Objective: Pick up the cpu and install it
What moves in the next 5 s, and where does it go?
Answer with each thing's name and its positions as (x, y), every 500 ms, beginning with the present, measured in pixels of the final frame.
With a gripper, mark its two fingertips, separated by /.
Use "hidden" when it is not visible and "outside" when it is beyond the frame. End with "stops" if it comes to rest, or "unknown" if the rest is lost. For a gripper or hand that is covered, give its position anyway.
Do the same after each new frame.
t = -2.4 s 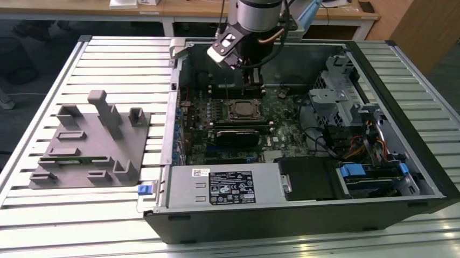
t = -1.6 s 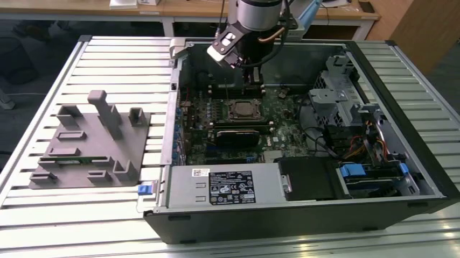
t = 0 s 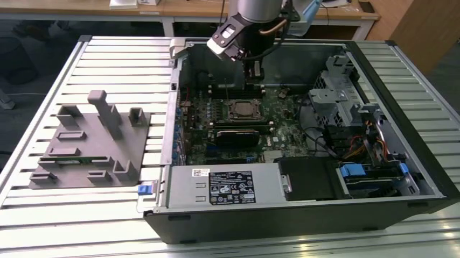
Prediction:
gripper: (248, 93)/(248, 93) (248, 91)/(248, 91) (249, 89)/(249, 89) (249, 87)/(249, 87) (249, 85)/(249, 85) stops

